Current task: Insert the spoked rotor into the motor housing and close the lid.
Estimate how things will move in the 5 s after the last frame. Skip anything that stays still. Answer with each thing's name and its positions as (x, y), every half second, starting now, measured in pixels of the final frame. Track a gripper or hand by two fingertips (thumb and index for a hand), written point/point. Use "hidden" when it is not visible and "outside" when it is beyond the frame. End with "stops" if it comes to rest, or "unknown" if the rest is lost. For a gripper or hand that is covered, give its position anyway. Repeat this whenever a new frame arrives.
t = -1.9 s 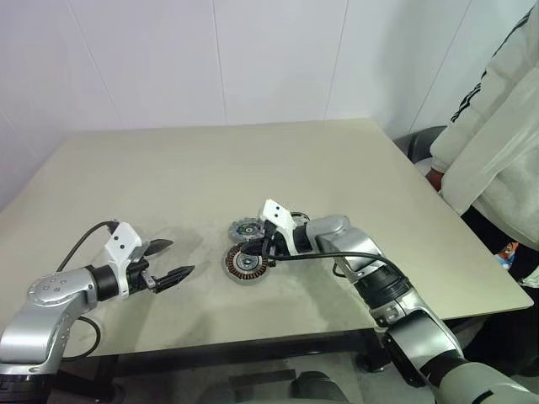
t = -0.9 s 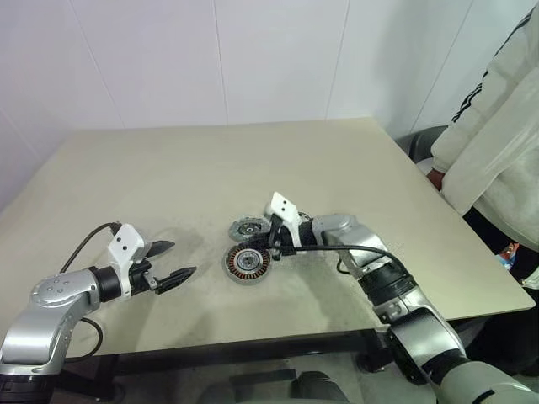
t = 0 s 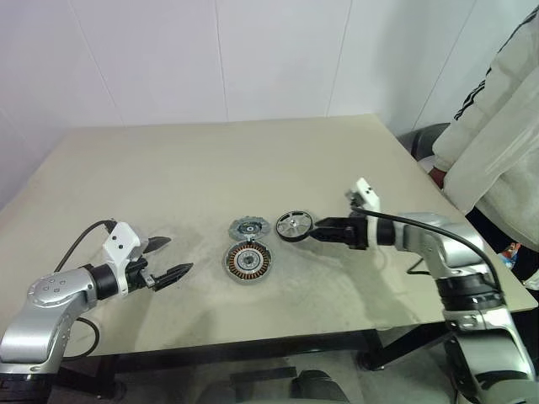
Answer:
spoked metal rotor: (293, 226) (293, 226) (293, 226) (291, 224) (280, 224) (257, 225) (248, 238) (245, 253) (244, 257) stops
right gripper: (307, 233)/(313, 224) (315, 229)/(319, 231) (296, 218)/(310, 231) (297, 225)/(304, 232) (289, 229)/(294, 232) (269, 230)/(274, 232) (259, 241)/(264, 243) (256, 254)/(261, 256) (248, 249)/(266, 257) (249, 246)/(262, 251) (249, 245)/(255, 245)

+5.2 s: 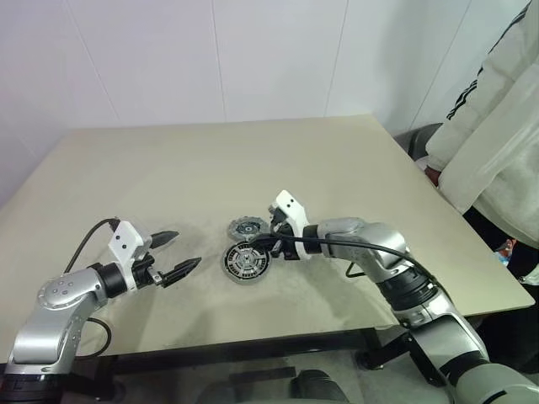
spoked metal rotor: (247, 260) (247, 260) (247, 260) (247, 260) (246, 260) (247, 257) (249, 254) (250, 251) (250, 251) (250, 252) (258, 253)
round motor housing: (247, 263) (247, 263) (247, 263) (247, 263) (246, 262) (246, 260) (248, 257) (249, 253) (250, 254) (250, 255) (257, 256)
grey motor lid: (248, 229) (248, 229) (248, 229) (248, 229) (249, 229) (259, 234) (275, 242) (291, 251) (291, 248) (287, 244) (270, 226)
right gripper: (248, 245)/(252, 242) (254, 256)/(255, 247) (267, 264)/(264, 250) (283, 281)/(263, 244) (279, 275)/(260, 245) (272, 272)/(260, 244) (265, 274)/(262, 243) (259, 277)/(264, 242) (293, 248)/(302, 230) (312, 240)/(319, 241) (298, 247)/(308, 253)
human hand: (438, 185)/(440, 189) (438, 185)/(440, 189) (437, 185)/(439, 189) (438, 186)/(440, 190) (437, 186)/(439, 190) (439, 180)/(439, 185) (442, 170)/(440, 177) (446, 161)/(440, 168) (293, 200)/(277, 203) (272, 264)/(229, 248) (285, 244)/(235, 257)

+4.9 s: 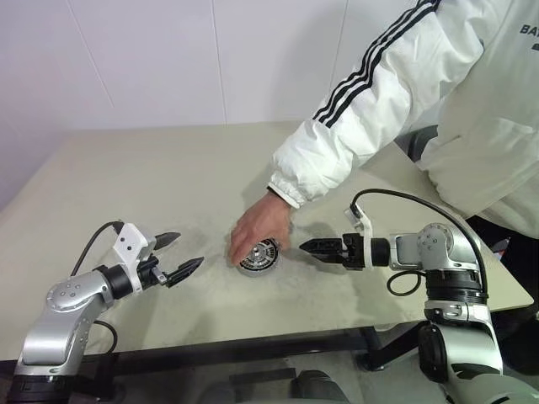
grey motor lid: (271, 226) (265, 224) (265, 224) (265, 224) (265, 224) (266, 224) (278, 228) (287, 234) stops
right gripper: (299, 247)/(309, 252) (292, 247)/(304, 254) (294, 266)/(307, 248) (292, 269)/(295, 245) (289, 265)/(285, 241) (282, 260)/(275, 238) (273, 264)/(270, 244) (267, 266)/(269, 246) (260, 271)/(273, 243) (285, 237)/(295, 231) (300, 232)/(316, 244)
human hand: (286, 248)/(234, 264) (283, 225)/(240, 229) (404, 157)/(393, 161) (435, 158)/(429, 162) (433, 169)/(431, 174) (432, 178)/(434, 183) (436, 183)/(437, 187) (458, 204)/(456, 211) outside outside outside

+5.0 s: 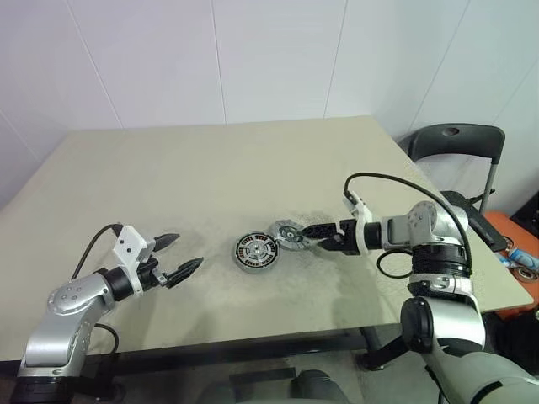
grey motor lid: (289, 235) (288, 235) (289, 234) (288, 231) (285, 226) (259, 224) (248, 246) stops
left gripper: (180, 235)/(204, 258) (180, 233)/(204, 255) (180, 232)/(204, 255) (181, 232)/(205, 255) (181, 231)/(205, 253) (169, 231)/(194, 253) stops
right gripper: (300, 232)/(316, 244) (291, 232)/(306, 247) (282, 228)/(298, 246) (275, 221)/(292, 242) (270, 210)/(288, 233) (253, 212)/(267, 227) (248, 226)/(255, 231) (240, 246)/(254, 226) (235, 252)/(251, 227) (236, 255)/(251, 231) (239, 256)/(251, 233)

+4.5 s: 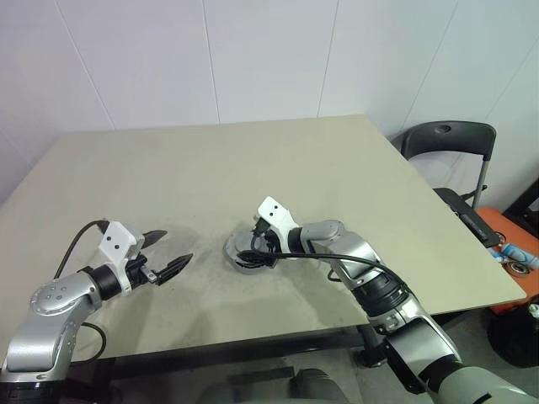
left gripper: (168, 231)/(194, 253) (168, 230)/(194, 252) (168, 229)/(194, 251) (167, 229)/(193, 251) (167, 229)/(193, 251) (167, 230)/(194, 251) (180, 232)/(204, 256) (207, 238)/(218, 251) (230, 246)/(233, 249) (233, 249)/(236, 252) (235, 250)/(238, 254)
right gripper: (236, 255)/(251, 231) (239, 256)/(251, 233) (242, 257)/(252, 235) (242, 257)/(250, 233) (244, 260)/(251, 235) (245, 261)/(251, 236) (246, 262)/(252, 236) (246, 262)/(252, 236) (246, 262)/(251, 236) (248, 263)/(254, 237) (256, 260)/(265, 238)

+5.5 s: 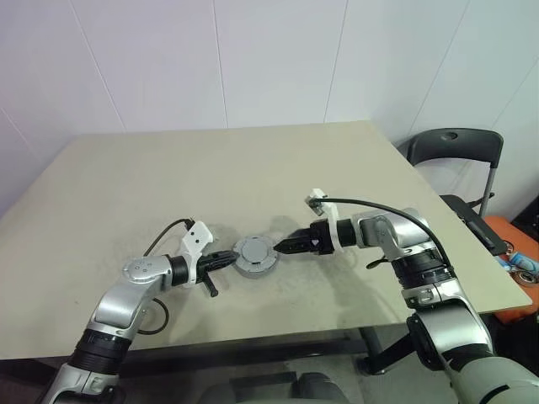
round motor housing: (255, 258) (255, 258) (252, 258) (250, 258) (248, 259) (247, 260) (244, 256) (237, 249) (235, 246) (247, 252) (270, 267)
grey motor lid: (255, 253) (255, 254) (252, 254) (250, 254) (248, 256) (247, 258) (244, 254) (237, 248) (234, 244) (243, 250) (260, 265)
left gripper: (237, 252)/(240, 255) (236, 252)/(240, 255) (235, 254)/(238, 256) (230, 254)/(233, 258) (220, 255)/(220, 260) (209, 256)/(208, 261) (213, 254)/(210, 260) (218, 243)/(215, 254) (219, 240)/(215, 251) (212, 237)/(210, 249) (205, 238)/(201, 248)
right gripper: (273, 248)/(285, 240) (267, 250)/(279, 255) (261, 247)/(275, 260) (263, 250)/(272, 259) (262, 248)/(271, 258) (260, 245)/(270, 256) (258, 240)/(267, 251) (249, 231)/(259, 241) (244, 225)/(256, 236) stops

